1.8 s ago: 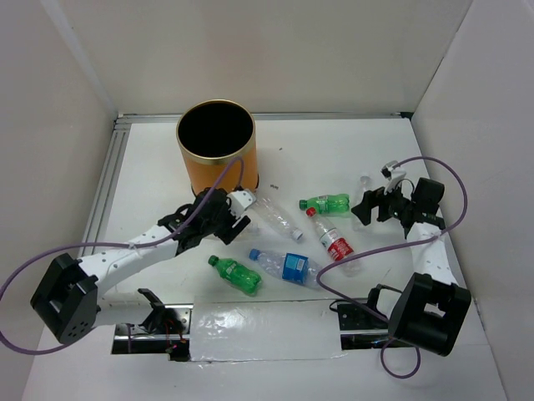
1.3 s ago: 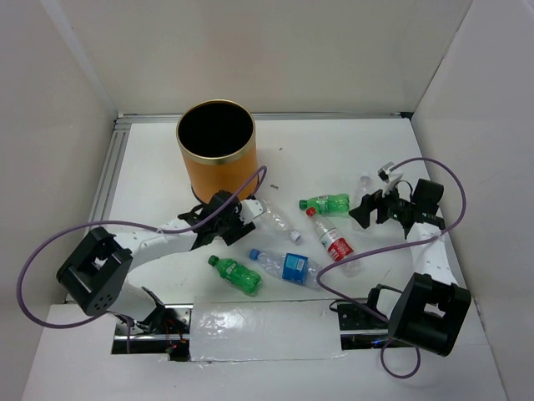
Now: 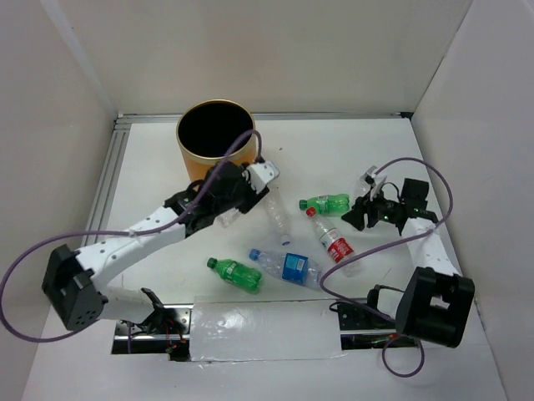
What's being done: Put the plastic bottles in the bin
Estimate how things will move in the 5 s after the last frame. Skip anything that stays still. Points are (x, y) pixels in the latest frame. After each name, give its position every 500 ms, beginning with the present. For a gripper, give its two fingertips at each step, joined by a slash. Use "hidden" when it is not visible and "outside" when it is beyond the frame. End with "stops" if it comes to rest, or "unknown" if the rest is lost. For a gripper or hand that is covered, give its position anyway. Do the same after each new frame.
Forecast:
clear bottle with white cap: (240, 205) (223, 127) (199, 88) hidden hidden hidden hidden hidden hidden hidden hidden
clear bottle with white cap: (277, 214) (279, 214) (275, 215) (276, 214) (276, 214) (277, 214) (278, 214) (277, 214) (278, 214) (278, 214) (277, 200)
green bottle: (326, 204) (326, 204) (326, 204) (317, 183) (305, 158) (286, 133) (210, 111) hidden hidden hidden hidden
green bottle: (236, 274) (236, 274) (236, 274) (236, 274) (236, 274) (236, 274) (234, 275) (244, 255) (254, 208) (223, 117) (230, 133)
robot's left gripper: (250, 183)/(259, 195) (218, 111)/(234, 115) (189, 76)/(204, 74) (197, 99)/(226, 98) (207, 184)/(232, 178) (214, 273)/(237, 254) (219, 283)/(239, 264) (228, 279)/(244, 266) (248, 202)/(269, 198) (195, 107)/(216, 96) (194, 112)/(225, 103)
robot's right gripper: (342, 216)/(352, 207) (326, 208)/(343, 192) (325, 212)/(342, 195) (325, 213)/(338, 193) (327, 209)/(330, 194) (290, 142)/(293, 122) (208, 122)/(214, 97) (255, 97)/(260, 91) (307, 191)/(322, 180) (286, 212)/(303, 206) (266, 208)/(285, 203)

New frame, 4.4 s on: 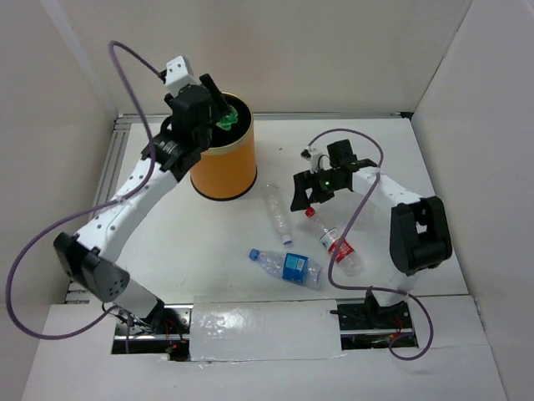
clear bottle with white cap: (278, 214) (279, 215) (273, 145) (256, 73) (200, 99) hidden hidden hidden hidden hidden hidden
green bottle: (221, 113) (231, 132) (226, 135) (220, 136) stops
blue-label bottle: (287, 267) (287, 267) (287, 267) (287, 267) (290, 262) (297, 251) (304, 233) (242, 126) (210, 126) (206, 128) (206, 129)
red-label bottle: (334, 242) (334, 242) (334, 242) (334, 242) (334, 242) (334, 242) (334, 242) (334, 242) (334, 242) (300, 201) (251, 141)
robot's left gripper: (200, 104)/(221, 94) (185, 107)/(214, 96) (219, 228)/(223, 226) (240, 275)/(258, 256) (249, 275)/(264, 252) (276, 264)/(287, 248) (288, 224)/(288, 224) (216, 103)/(216, 103) (176, 115)/(197, 102) (193, 140)/(219, 138) (219, 231)/(239, 238)
robot's right gripper: (291, 209)/(308, 202) (270, 209)/(288, 205) (277, 202)/(285, 199) (244, 80)/(251, 64) (188, 126)/(199, 102) (294, 124)/(312, 103) (338, 190)/(351, 181) (335, 209)/(351, 197) (314, 230)/(331, 217) (313, 235)/(321, 229) (285, 87)/(292, 72)

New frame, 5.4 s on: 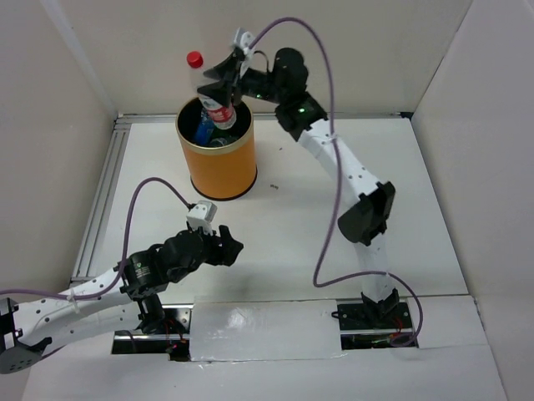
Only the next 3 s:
clear bottle with white cap: hidden (363, 204) (363, 204) (364, 203) (340, 124) (221, 75) (217, 104)
red-label bottle: (212, 92) (214, 126) (212, 128) stops
robot's left gripper: (223, 239)/(242, 244) (221, 243)/(243, 248) (229, 248)/(252, 253) (235, 247)/(257, 254) (227, 247)/(249, 252) (226, 248)/(248, 251) (221, 249)/(244, 251)
robot's right gripper: (198, 88)/(204, 73) (209, 91)/(229, 70) (352, 165)/(380, 162) (352, 204)/(373, 205) (329, 131)/(340, 126) (208, 84)/(216, 72) (205, 116)/(221, 93)

